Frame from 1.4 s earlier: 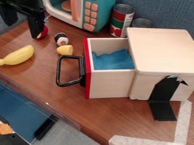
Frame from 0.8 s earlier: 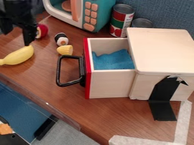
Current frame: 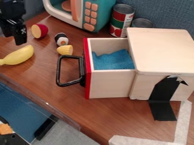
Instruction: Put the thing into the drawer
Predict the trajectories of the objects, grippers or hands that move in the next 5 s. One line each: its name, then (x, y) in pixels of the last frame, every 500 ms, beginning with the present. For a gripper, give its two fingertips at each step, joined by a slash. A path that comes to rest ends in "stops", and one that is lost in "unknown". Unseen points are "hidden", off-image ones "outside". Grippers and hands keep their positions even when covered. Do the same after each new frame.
yellow toy banana: (17, 56) (17, 56) (17, 56) (15, 56) (14, 49) (29, 40) (52, 38) (76, 35) (95, 37) (107, 44) (115, 52)
black robot gripper: (21, 44)/(8, 36) (24, 51)/(11, 44) (25, 56)/(13, 49) (23, 56)/(13, 50) (23, 48)/(13, 42) (39, 39)/(26, 33) (64, 36)/(50, 31) (88, 34)/(73, 29) (108, 36)/(92, 31) (120, 43)/(103, 38) (127, 47)/(109, 43)

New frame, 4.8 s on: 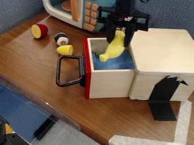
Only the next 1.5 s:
yellow toy banana: (114, 47) (115, 59) (113, 61) (112, 61)
black robot gripper: (126, 46)/(110, 42) (130, 47)/(107, 43) (112, 43)/(86, 36) (92, 39)/(67, 29)

